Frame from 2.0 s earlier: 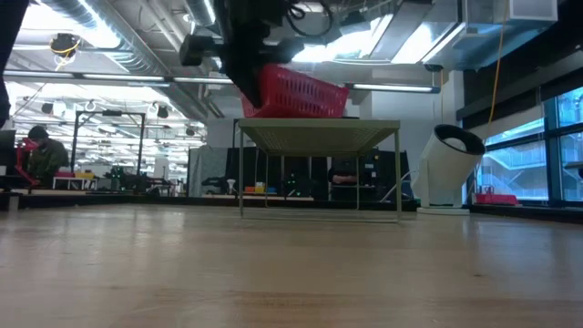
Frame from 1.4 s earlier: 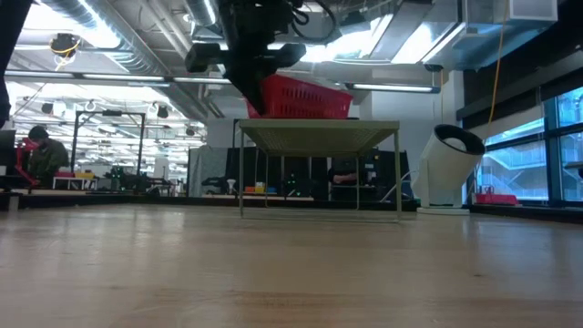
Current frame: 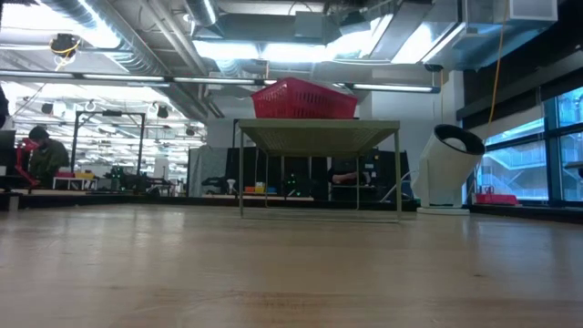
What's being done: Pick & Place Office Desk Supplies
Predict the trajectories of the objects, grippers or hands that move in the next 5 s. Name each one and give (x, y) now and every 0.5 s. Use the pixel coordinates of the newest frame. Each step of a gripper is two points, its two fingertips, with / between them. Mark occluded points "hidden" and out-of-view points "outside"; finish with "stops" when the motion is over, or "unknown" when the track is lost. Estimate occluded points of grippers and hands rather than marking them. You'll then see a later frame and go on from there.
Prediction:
robot's right gripper: outside (310, 64)/(310, 64) (296, 73)/(296, 73) (292, 86)/(292, 86) (287, 90)/(287, 90) (283, 101)/(283, 101) (282, 107)/(282, 107) (281, 109)/(281, 109) (282, 96)/(282, 96) (301, 44)/(301, 44) outside

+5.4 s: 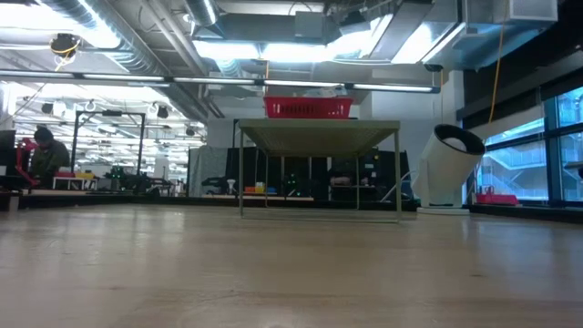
yellow plastic basket: hidden hidden hidden hidden hidden hidden (11, 98) (118, 26) (217, 57) (282, 78) (293, 82)
robot's left gripper: outside outside outside outside outside outside outside (133, 23)/(133, 23) (249, 68)/(249, 68) (297, 88)/(297, 88) (304, 91)/(304, 91)

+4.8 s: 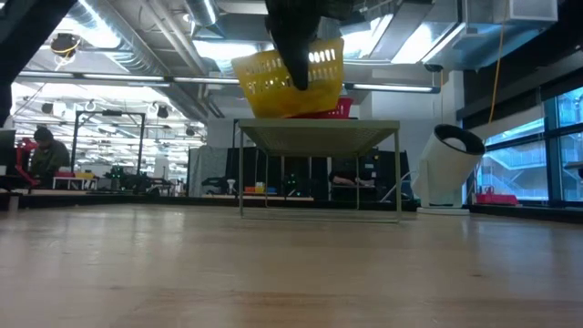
yellow plastic basket: (291, 80) (297, 84) (303, 88) (305, 90) (306, 93) stops
robot's left gripper: (300, 89)/(300, 89) (312, 99)/(312, 99) (311, 103)/(311, 103) (312, 107)/(312, 107) (312, 115)/(312, 115) (312, 119)/(312, 119) (311, 121)/(312, 120) (310, 119)/(311, 117) (322, 96)/(323, 92) (318, 98)/(319, 94) (313, 104)/(317, 95)

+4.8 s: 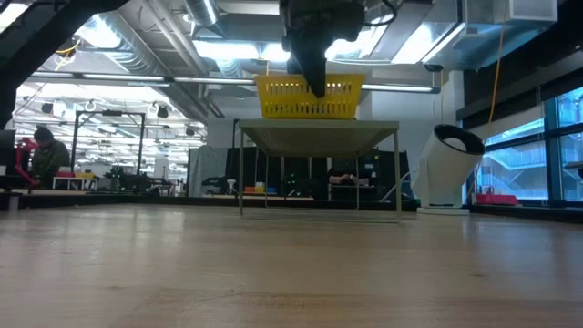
robot's left gripper: (313, 103)/(316, 97) (313, 103)/(316, 92) (313, 87)/(317, 73) (314, 32)/(320, 12) outside outside outside (207, 24)/(204, 4) (183, 82)/(180, 68) (170, 87)/(167, 77) (151, 68)/(148, 59)
robot's right gripper: outside outside outside outside outside outside outside (509, 22)/(508, 23) (499, 62)/(498, 63) (490, 65)/(489, 66) (487, 63)/(486, 64)

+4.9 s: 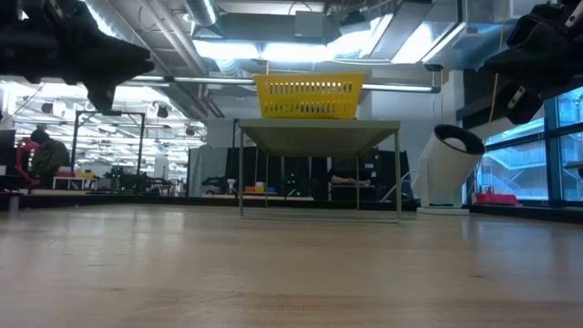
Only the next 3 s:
robot's left gripper: (155, 72)/(152, 63) (146, 73)/(143, 64) (145, 73)/(142, 64) (148, 77)/(146, 68) (148, 76)/(146, 68) (149, 81)/(146, 78) (150, 77)/(147, 73)
robot's right gripper: (487, 63)/(486, 64) (487, 62)/(487, 63) (478, 75)/(478, 76) (460, 69)/(460, 69) (460, 80)/(460, 81) stops

